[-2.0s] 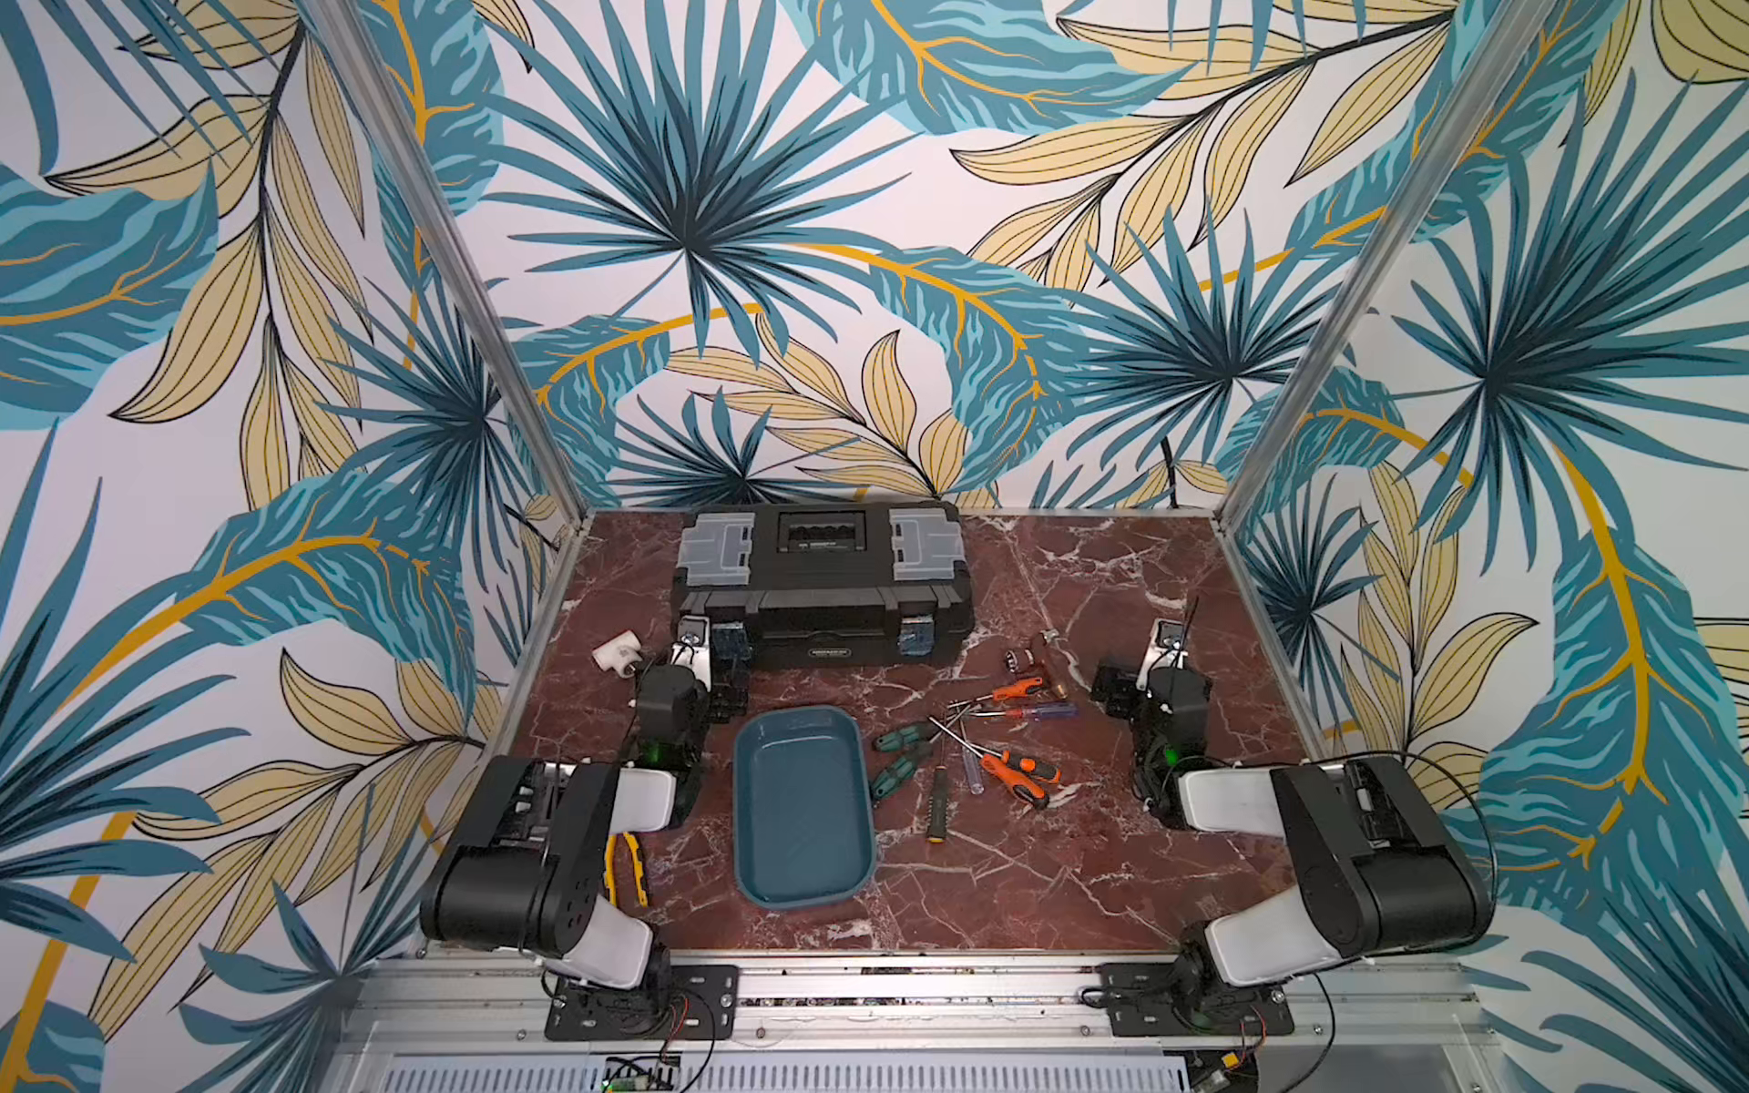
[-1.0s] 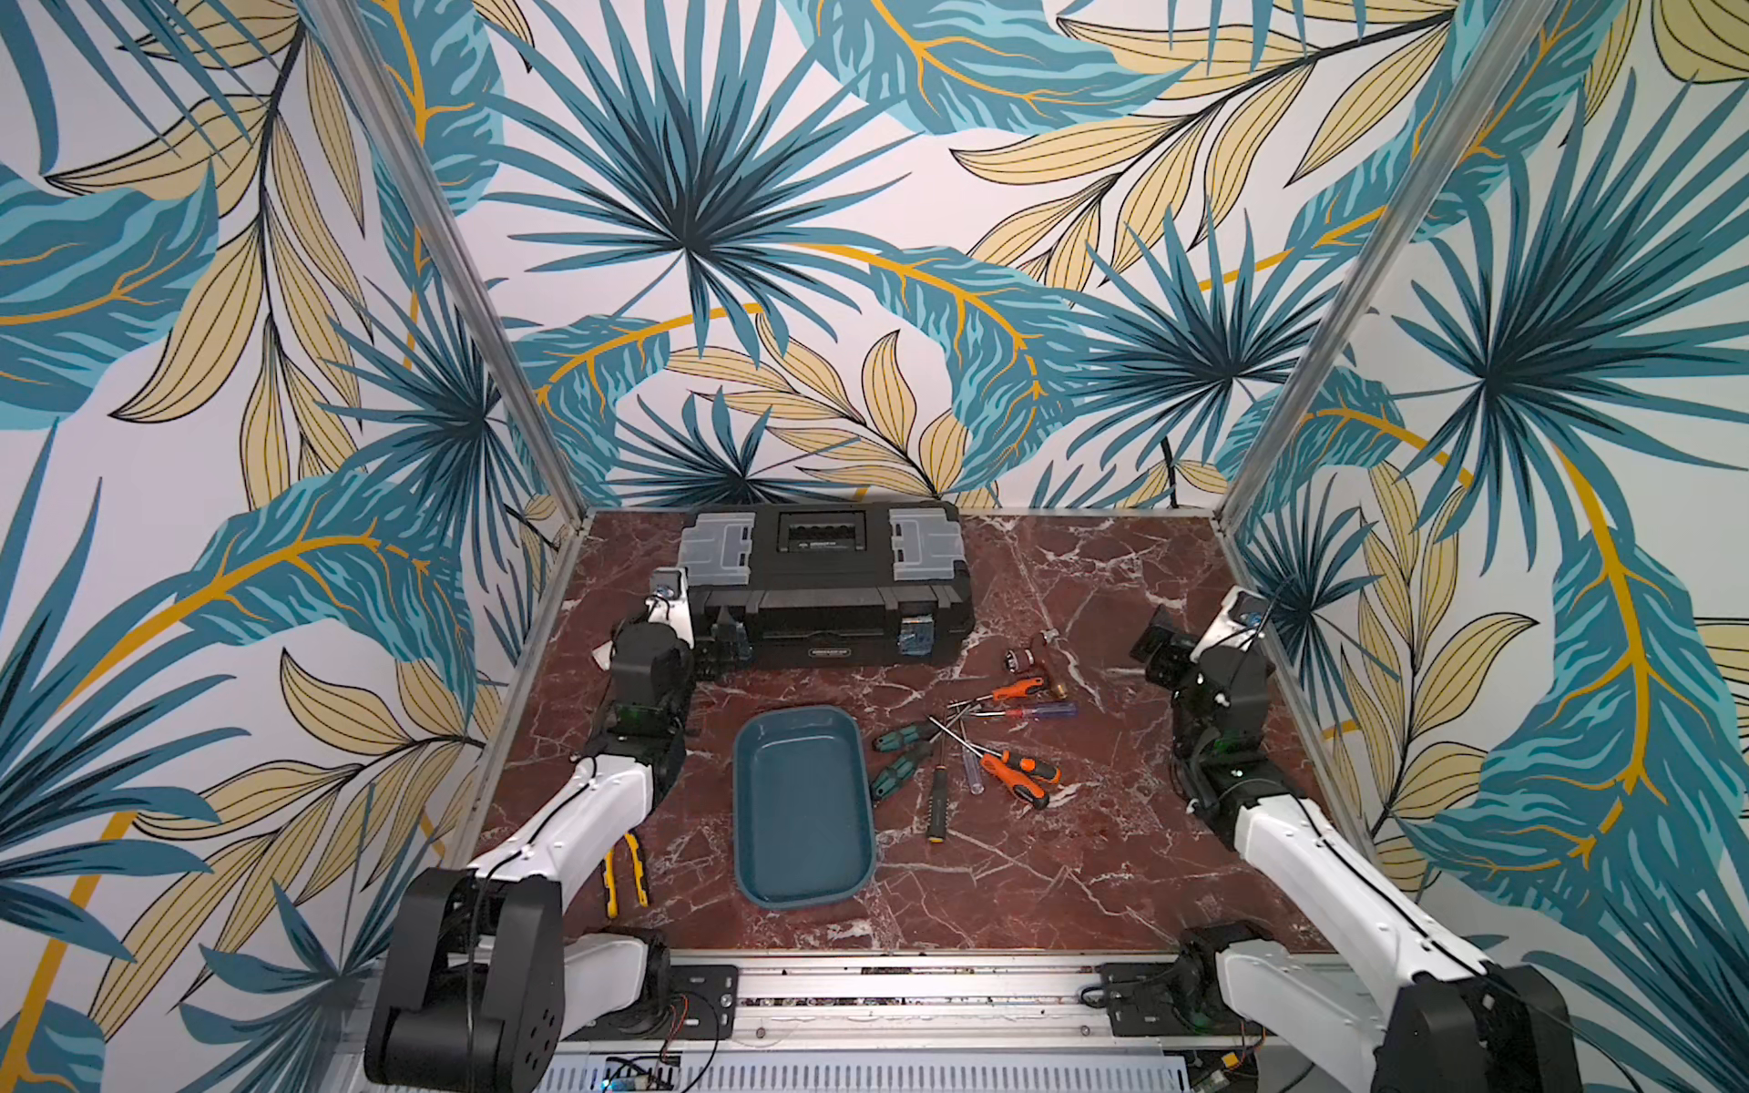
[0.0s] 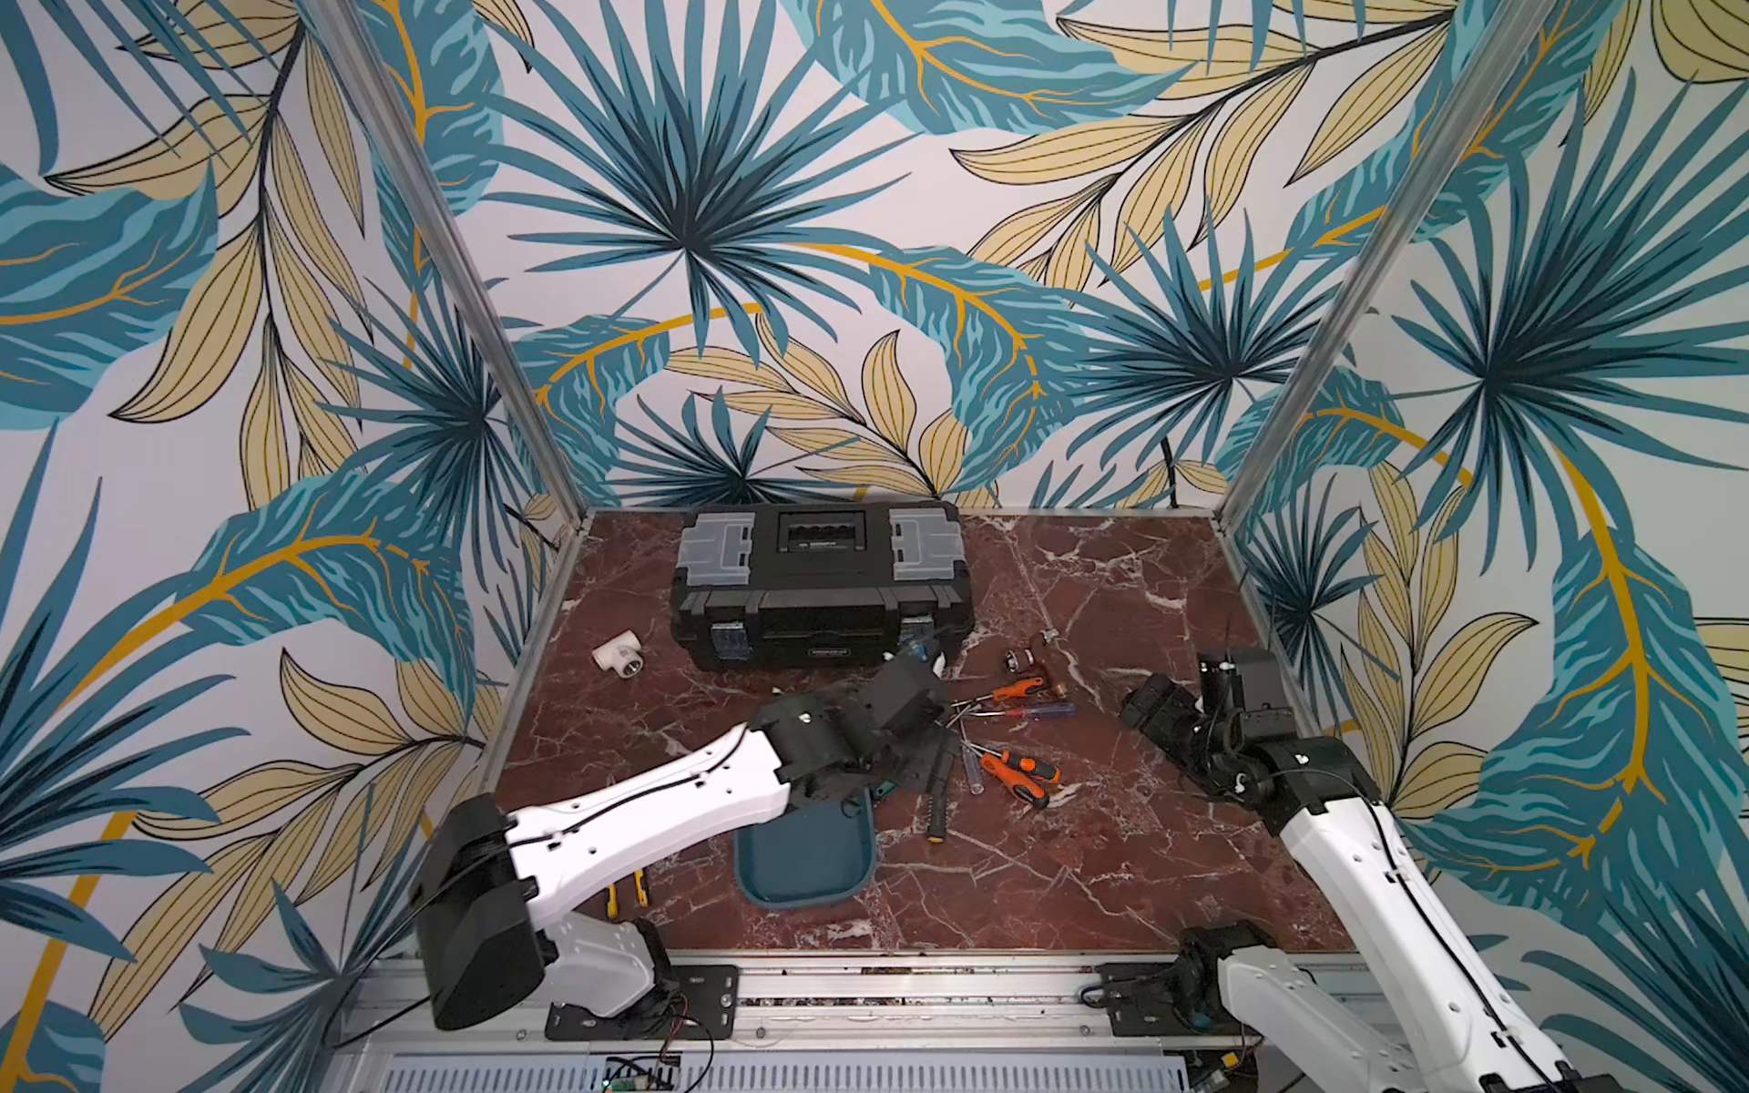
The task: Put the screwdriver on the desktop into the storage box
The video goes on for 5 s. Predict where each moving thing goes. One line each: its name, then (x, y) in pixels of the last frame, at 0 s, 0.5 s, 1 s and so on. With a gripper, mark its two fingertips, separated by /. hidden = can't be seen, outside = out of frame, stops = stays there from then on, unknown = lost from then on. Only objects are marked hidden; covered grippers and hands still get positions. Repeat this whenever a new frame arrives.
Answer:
black screwdriver with yellow cap: (940, 790) hidden hidden (937, 792) (924, 792) hidden hidden (832, 825) stops
large orange screwdriver: (1003, 773) (1003, 773) (1003, 773) (1005, 773) (1011, 779) (1011, 781) (1011, 781) (1011, 781) (1011, 782) (1009, 785) (964, 783)
left gripper: (880, 732)/(932, 771) (914, 807)/(973, 833) (914, 815)/(964, 825) (927, 817)/(950, 820) (908, 807)/(928, 812) (874, 797)/(893, 802) (784, 839)/(803, 847) (813, 845)/(837, 846) (752, 814)/(806, 825) (719, 812)/(774, 823) (690, 816)/(745, 827)
right gripper: (1126, 705)/(1186, 751) (1131, 724)/(1191, 771) (1134, 729)/(1194, 776) (1134, 730)/(1194, 776) (1134, 730)/(1194, 776) (1132, 730)/(1192, 776) (1116, 731)/(1173, 777) (1054, 753)/(1106, 783) (1000, 781)/(1052, 769) (999, 799)/(1026, 785) (958, 795)/(983, 788)

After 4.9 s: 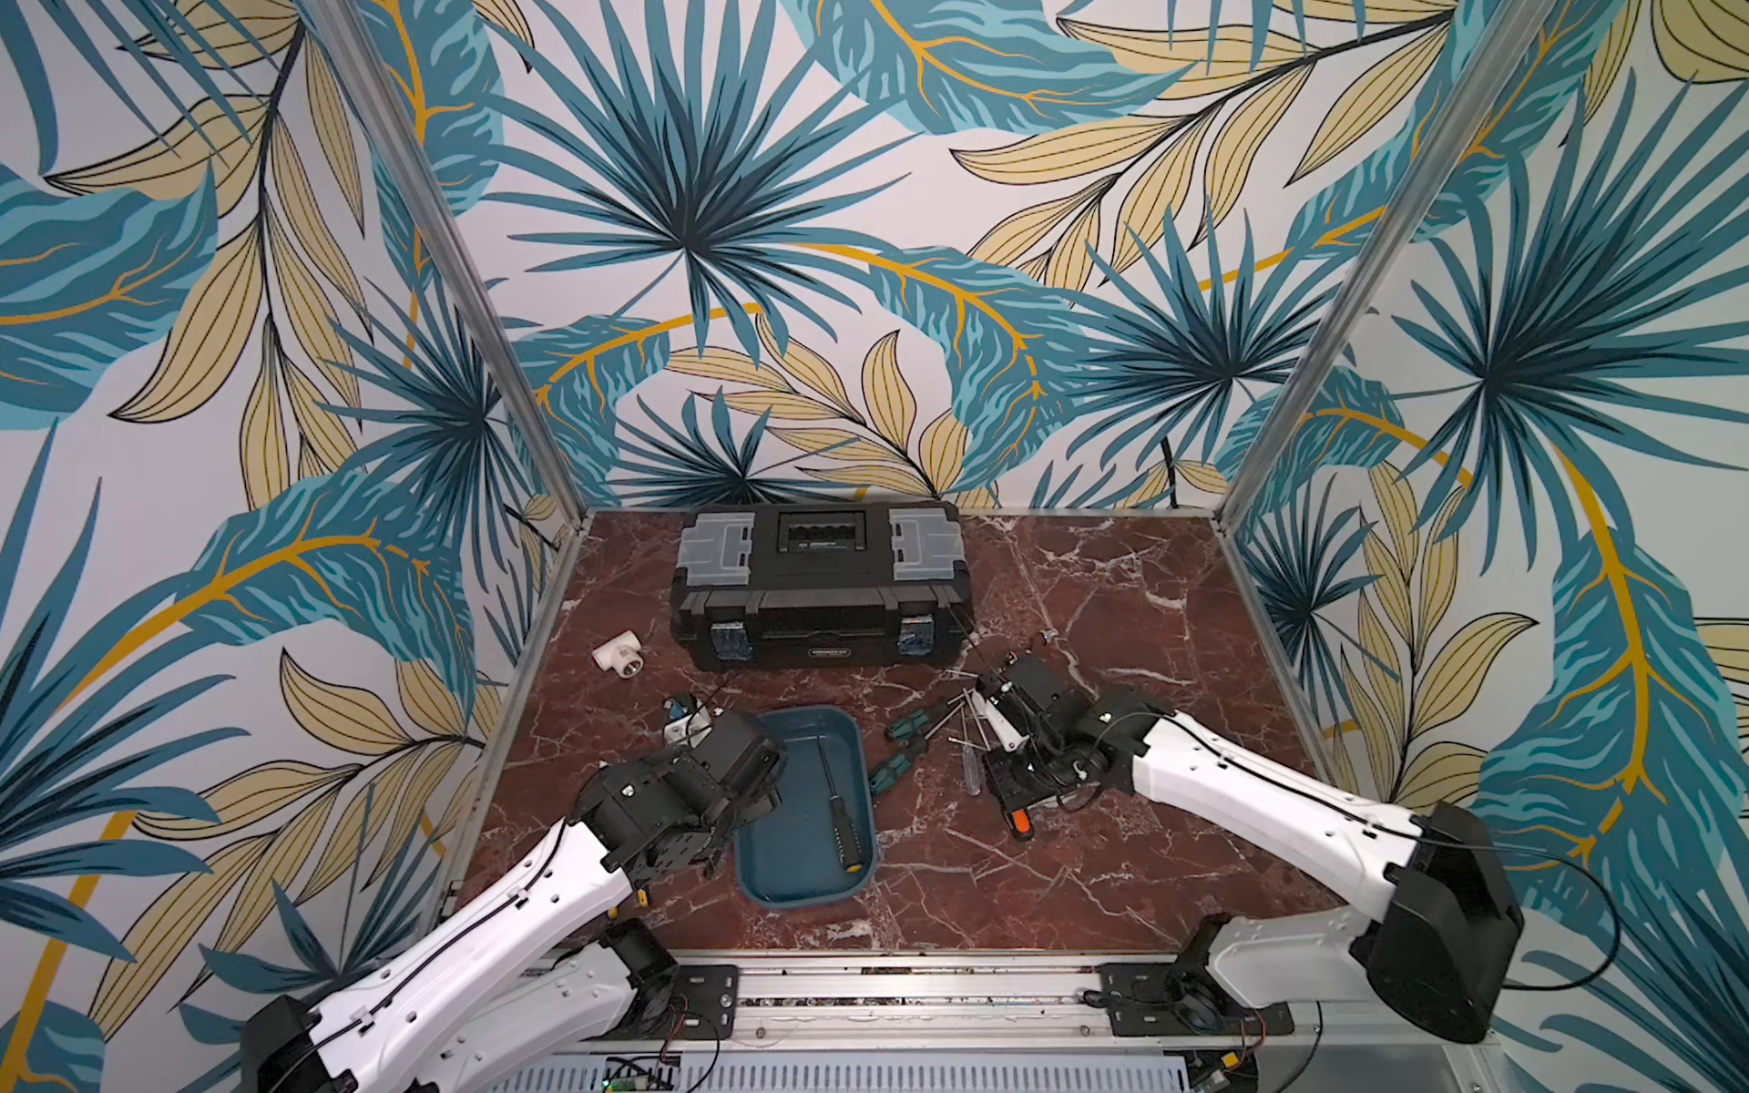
large orange screwdriver: (1003, 781) (833, 791) (805, 823) stops
green and black screwdriver: (905, 762) hidden hidden (905, 762) (905, 762) (904, 763) (902, 767) (843, 785) (774, 820) (773, 840) (769, 837)
green and black screwdriver: (924, 716) hidden hidden (924, 719) hidden hidden hidden hidden (896, 678) stops
left gripper: (700, 814)/(754, 825) (658, 823)/(712, 834) (651, 830)/(705, 841) (747, 770)/(804, 778) (882, 760)/(936, 781) (891, 765)/(931, 784) (895, 769)/(921, 780) (835, 786)/(857, 793) (763, 820)/(786, 825) (755, 834)/(800, 837) (729, 829)/(783, 835)
right gripper: (997, 795)/(1022, 787) (823, 798)/(849, 796) (789, 821)/(822, 821) (930, 744)/(975, 761) (1090, 776)/(1127, 810) (1104, 784)/(1140, 820) (1102, 784)/(1138, 820) (1081, 779)/(1117, 812) (1050, 770)/(1089, 800) (1010, 760)/(1052, 782) (998, 764)/(1040, 756)

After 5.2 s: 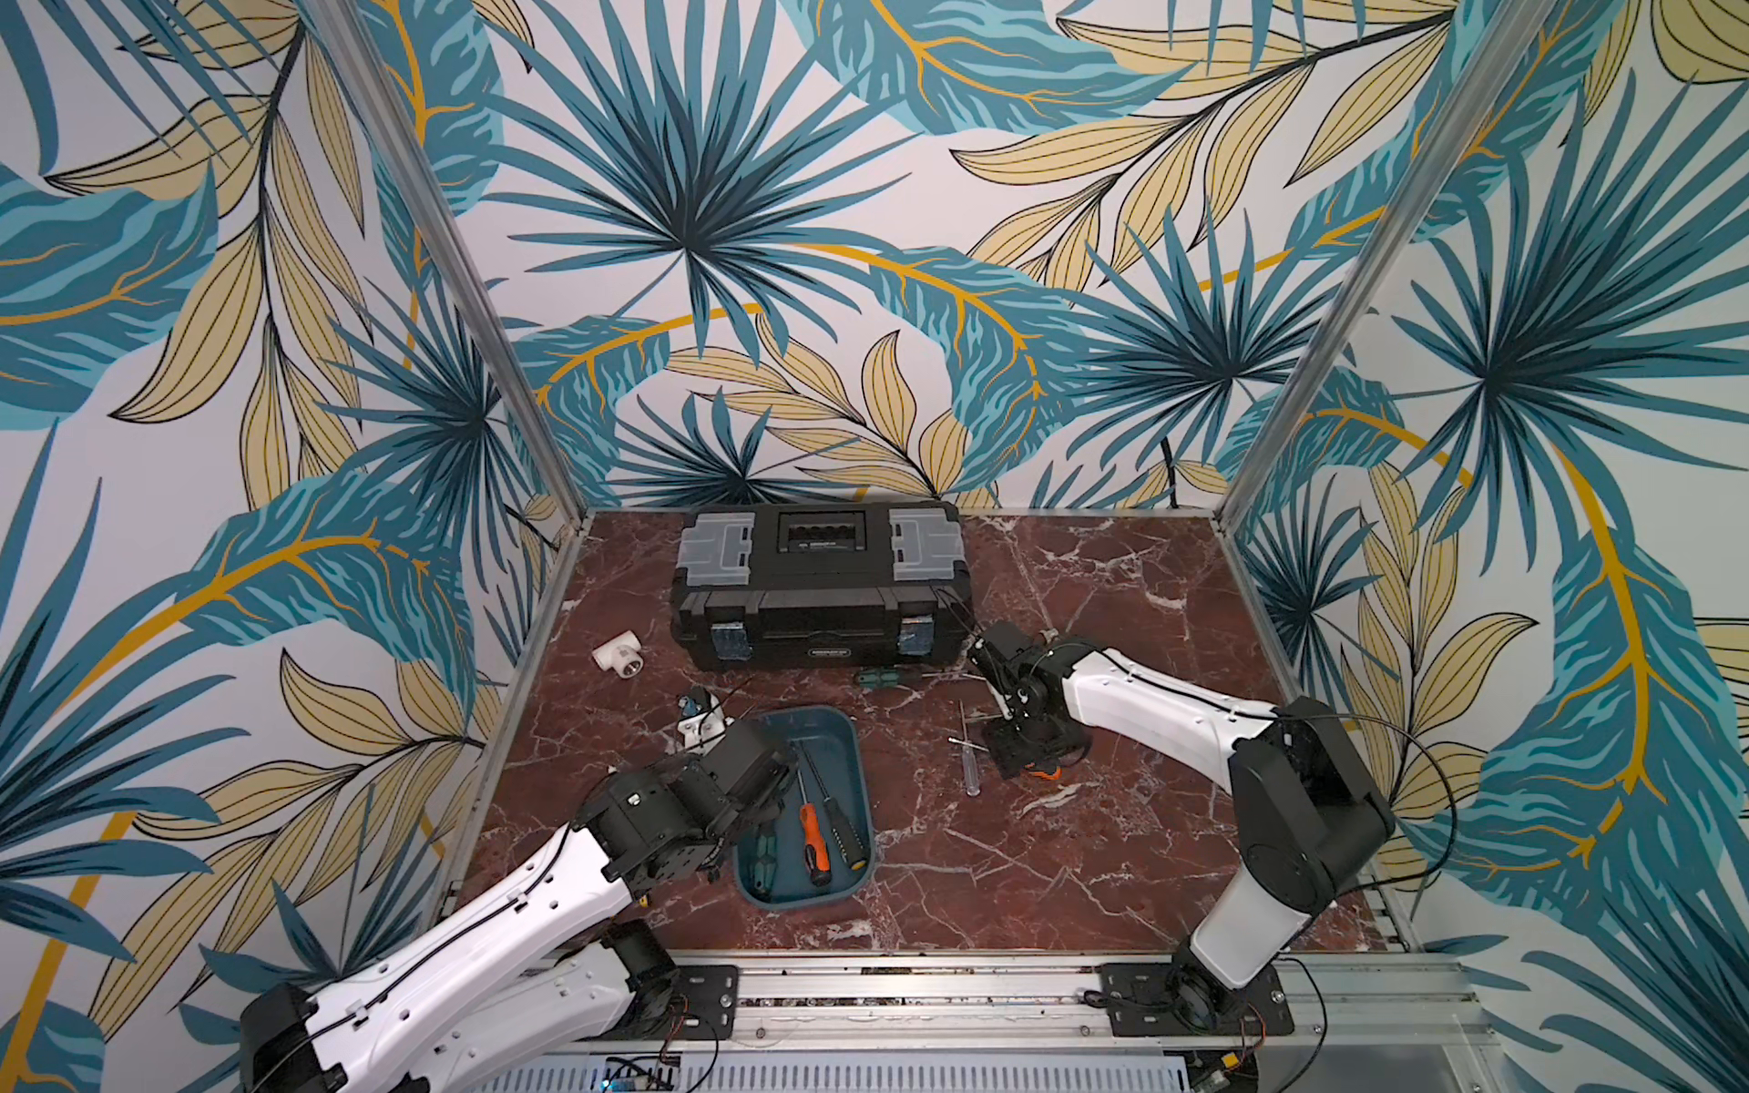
small orange and black screwdriver: (1017, 757) (1019, 760) (1025, 765) (962, 766) (817, 809) (794, 834) stops
left gripper: (716, 828)/(771, 836) (689, 833)/(743, 842) (689, 833)/(743, 842) (681, 836)/(735, 845) (659, 847)/(713, 858) (673, 838)/(727, 849) (766, 799)/(822, 809) (925, 780)/(983, 785) (965, 778)/(1019, 780) (965, 782)/(1001, 785) (952, 779)/(969, 782)
right gripper: (1000, 768)/(1041, 746) (1011, 771)/(1039, 749) (1017, 773)/(1033, 760) (956, 778)/(973, 768) (807, 818)/(831, 816) (797, 806)/(840, 812) (918, 738)/(960, 757) (1079, 736)/(1114, 764) (1101, 761)/(1134, 794) stops

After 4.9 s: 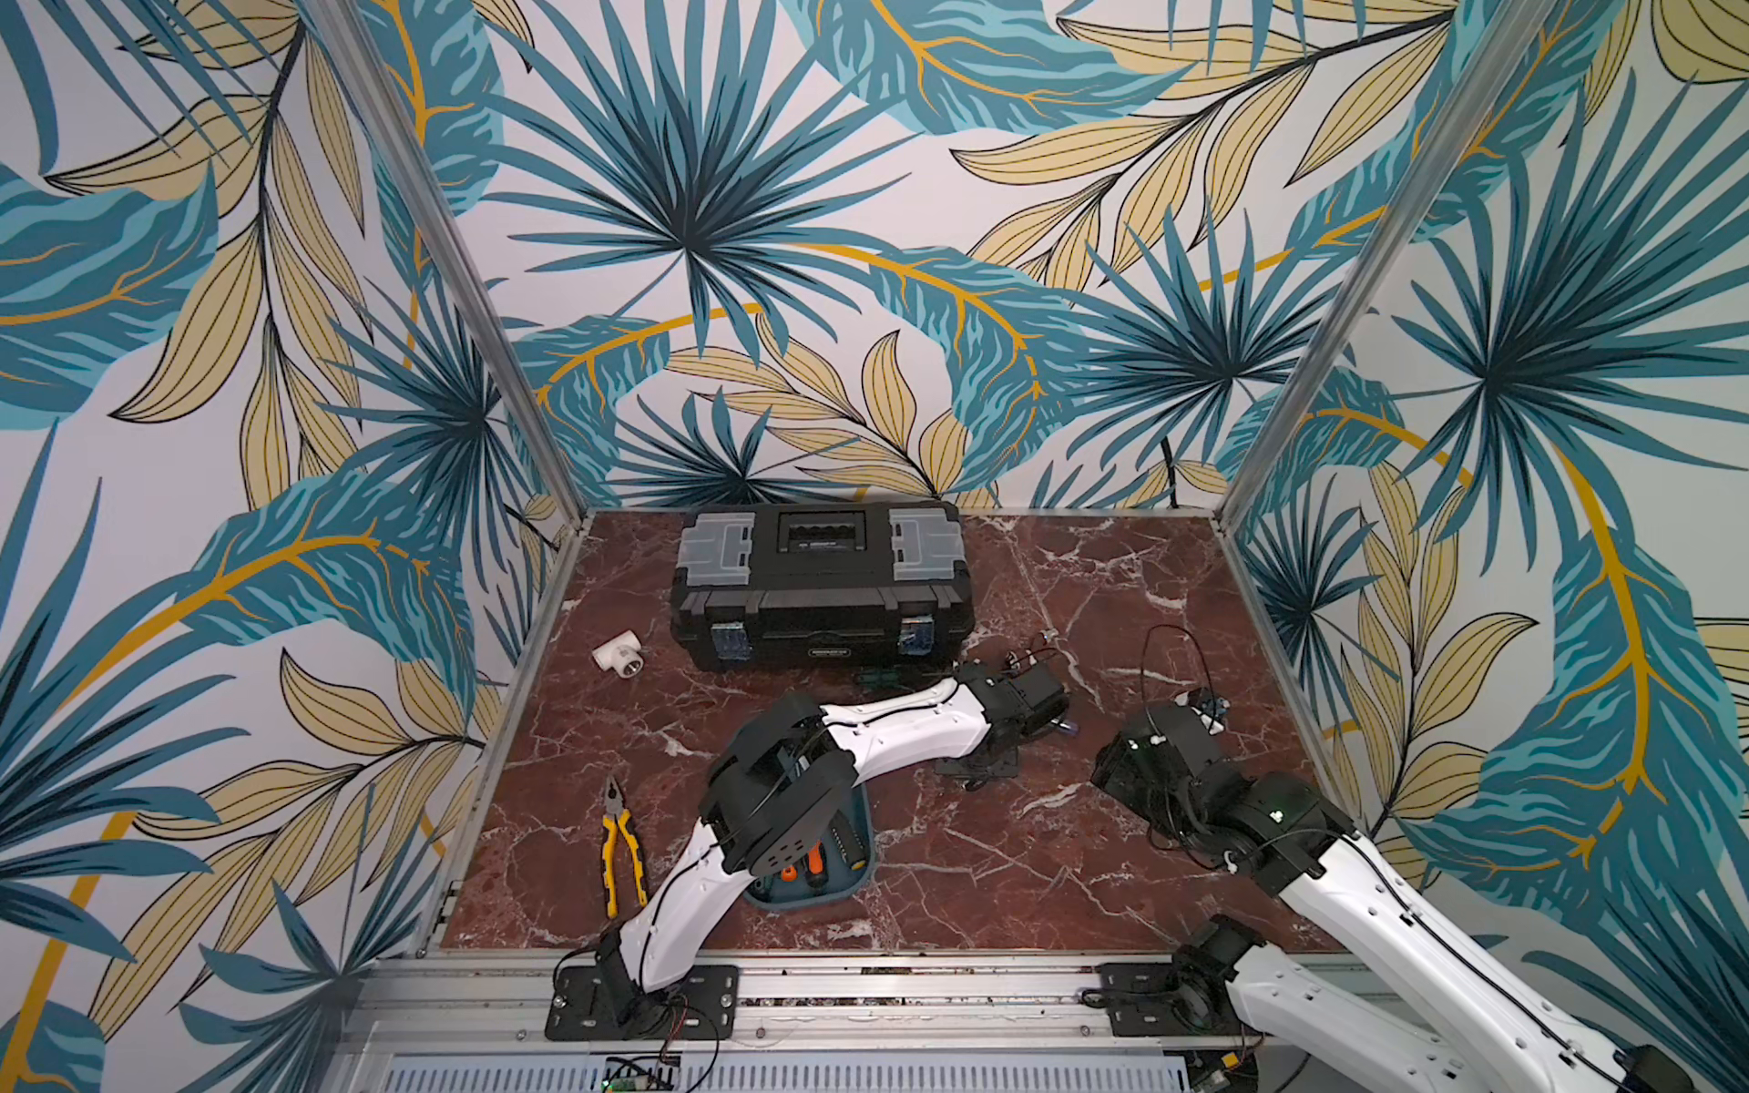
small clear-handled screwdriver: (973, 754) hidden hidden hidden hidden (820, 801) stops
blue and red screwdriver: (1033, 713) (1033, 713) (1033, 713) (1033, 713) (1033, 713) (1033, 713) (1030, 716) (1025, 719) (1017, 722) (1013, 725) (999, 744)
left gripper: (967, 773)/(984, 776) (891, 803)/(907, 806) (817, 839)/(834, 842) (783, 841)/(810, 846) (749, 843)/(786, 850) (724, 844)/(768, 853) stops
right gripper: (1099, 765)/(1131, 798) (1088, 765)/(1120, 795) (1058, 754)/(1093, 781) (1041, 741)/(1078, 752) (1025, 728)/(1062, 722) (1014, 719)/(1052, 702) (1016, 724)/(1047, 707) (1015, 728)/(1040, 714) (1011, 732)/(1030, 724) (1005, 736)/(1024, 731) (996, 757)/(1012, 752)

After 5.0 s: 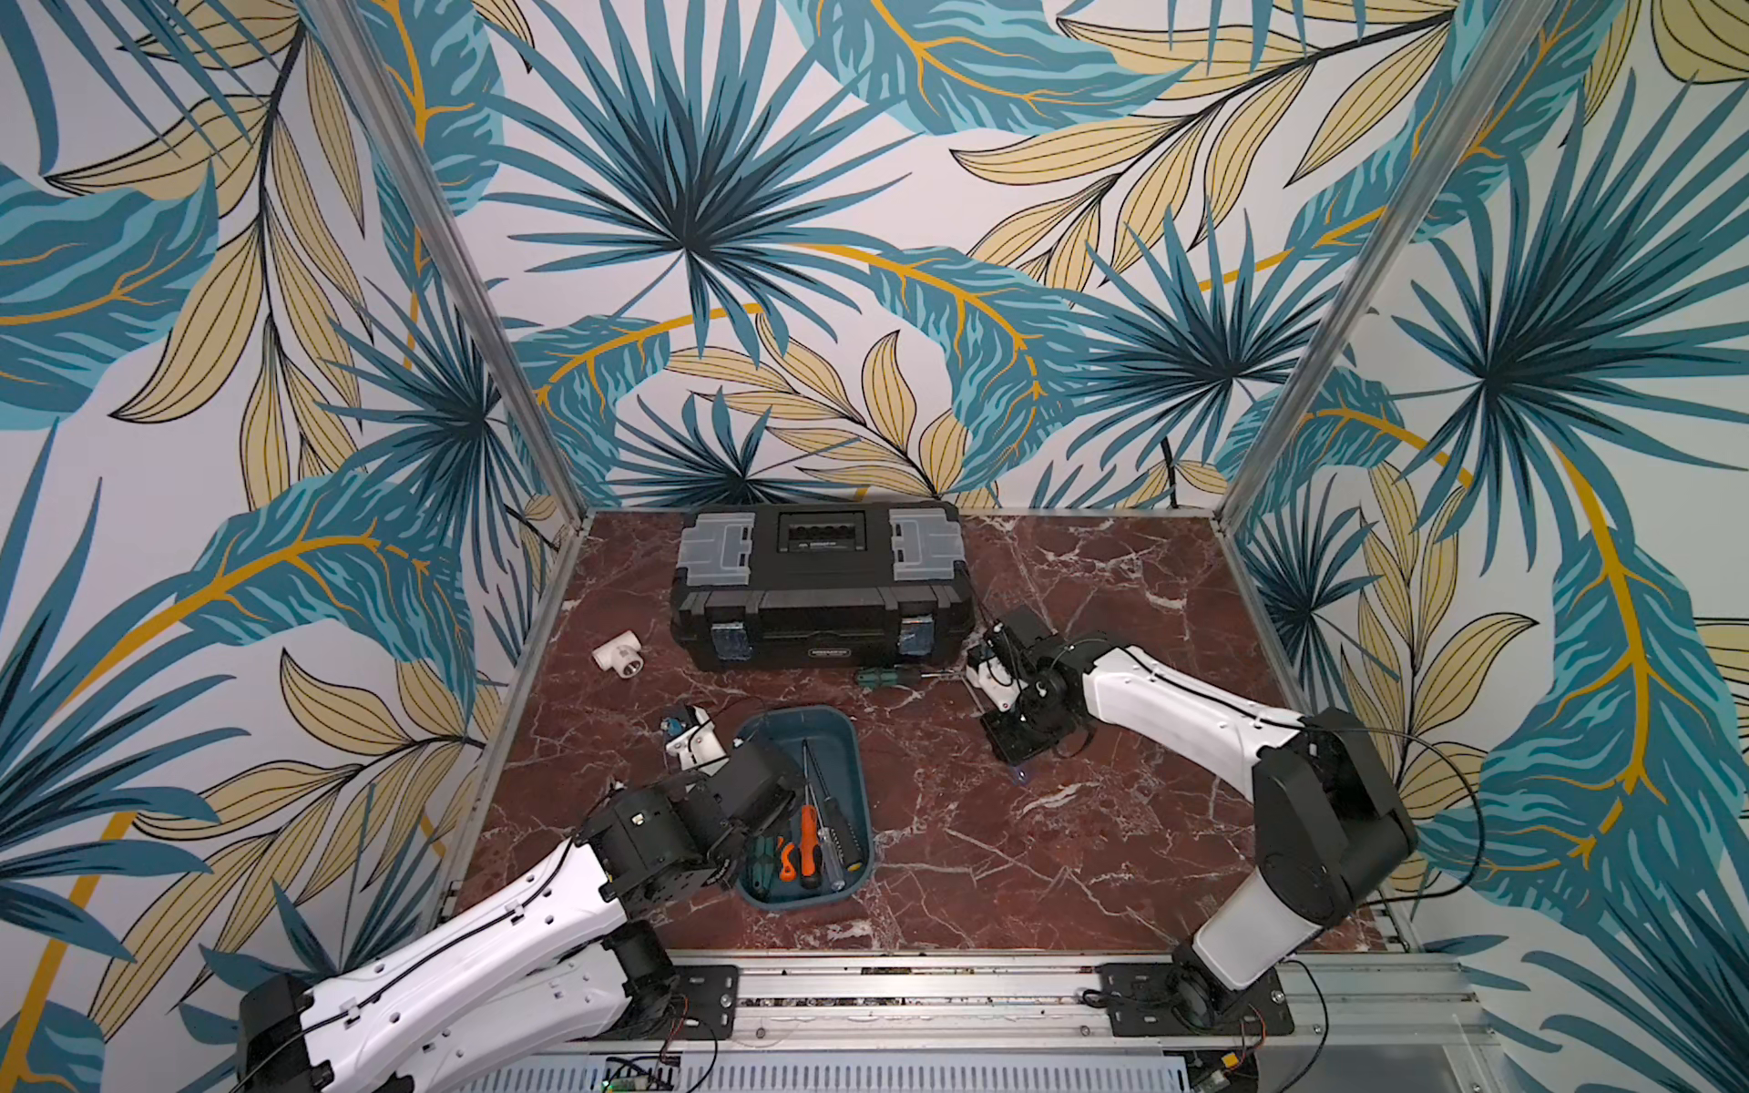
blue and red screwdriver: (1003, 741) (937, 786) (845, 804) (837, 816) stops
left gripper: (724, 844)/(768, 853) (726, 844)/(770, 853) (701, 844)/(744, 853) (694, 834)/(738, 842) (760, 779)/(808, 784) (839, 728)/(891, 731) (853, 725)/(905, 728) (844, 733)/(895, 735) (835, 740)/(885, 743) stops
right gripper: (1000, 754)/(1017, 749) (932, 800)/(951, 794) (840, 818)/(859, 812) (820, 823)/(851, 818) (917, 773)/(957, 773) (1013, 709)/(1053, 709) (1018, 695)/(1054, 686) (1010, 695)/(1044, 680) (1001, 696)/(1033, 675) stops

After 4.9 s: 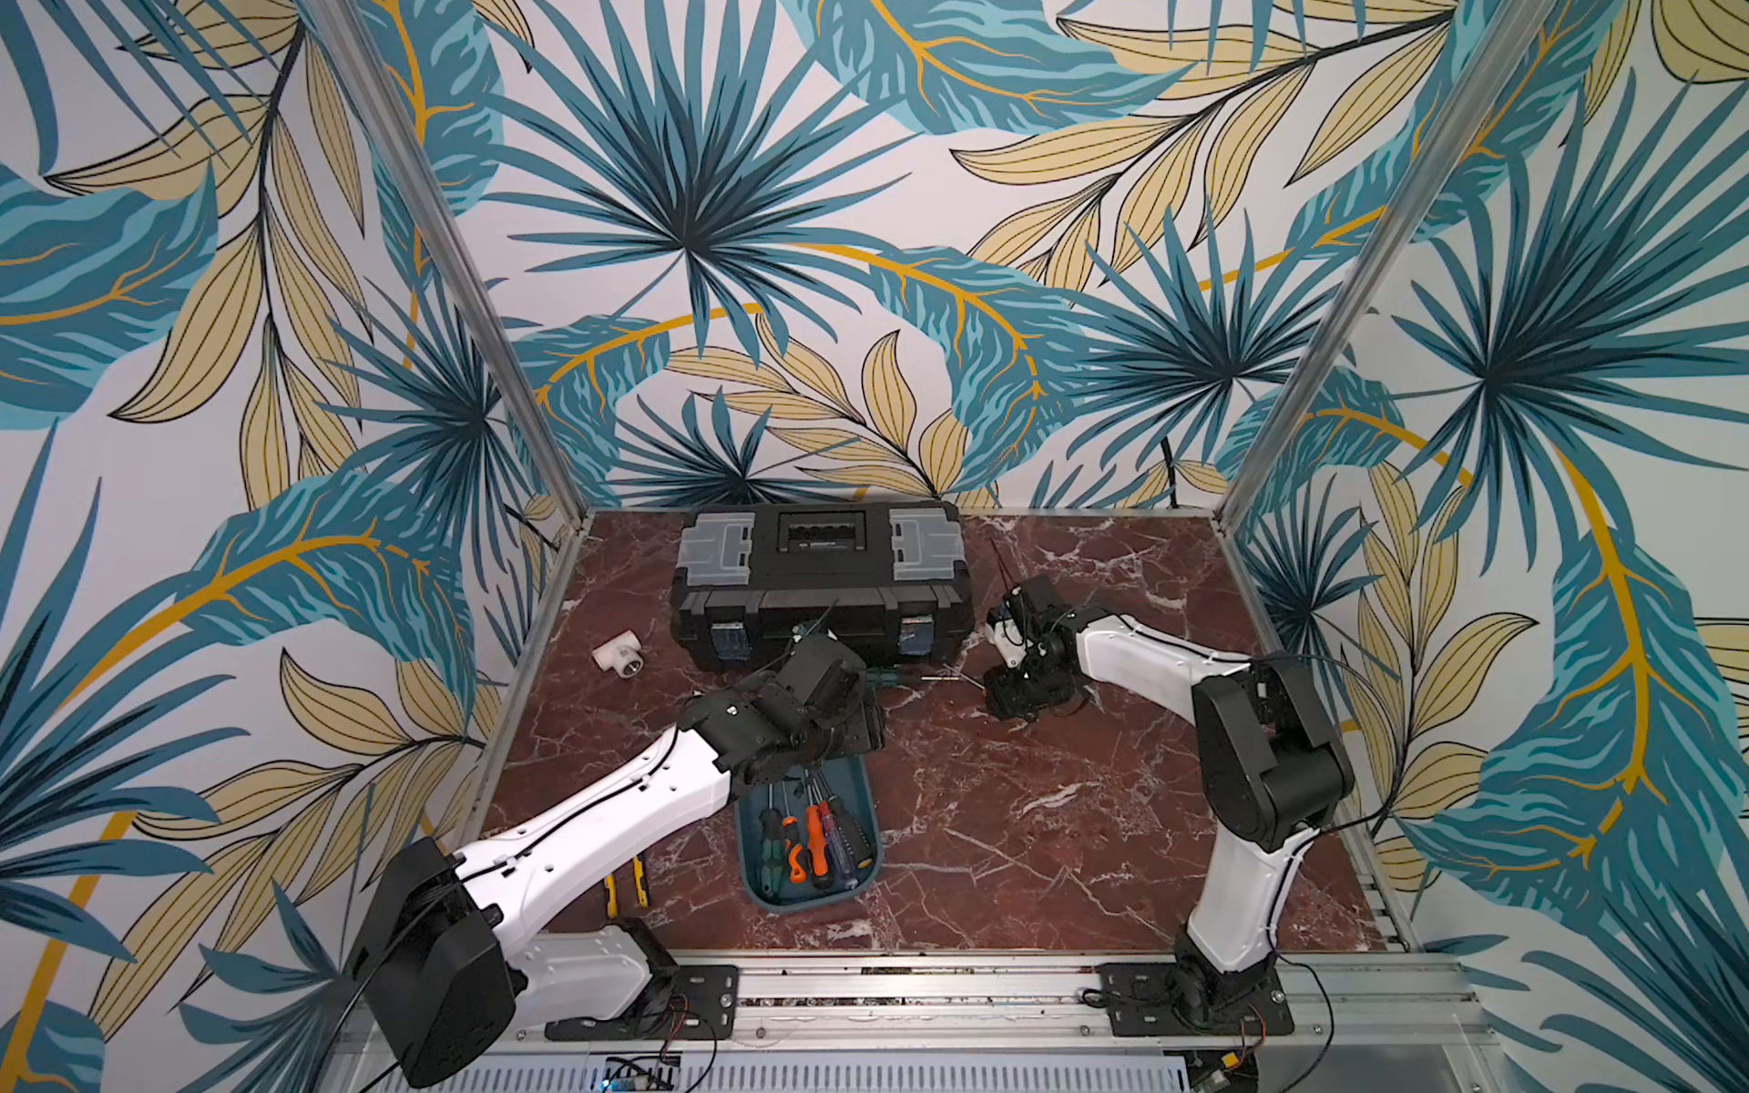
long orange and black screwdriver: (1000, 680) (996, 680) (995, 680) (995, 687) (965, 746) (823, 795) (789, 848) stops
green and black screwdriver: (896, 678) (896, 678) (896, 680) (896, 687) (894, 716) hidden hidden (896, 735) (896, 735) (896, 735) hidden
left gripper: (831, 743)/(880, 746) (826, 741)/(875, 744) (819, 741)/(868, 743) (804, 745)/(855, 748) (773, 765)/(825, 771) (692, 827)/(741, 835) (716, 815)/(765, 824) (853, 736)/(892, 751) (880, 715)/(887, 751) (888, 719)/(885, 749) (914, 730)/(909, 755)
right gripper: (1006, 708)/(1025, 678) (1010, 708)/(1023, 680) (1011, 710)/(1022, 683) (1009, 721)/(1022, 694) (970, 773)/(989, 757) (824, 811)/(849, 801) (836, 820)/(874, 818) (1011, 736)/(1047, 761) (1066, 753)/(1101, 780) (1077, 755)/(1112, 782) (1081, 756)/(1117, 784)

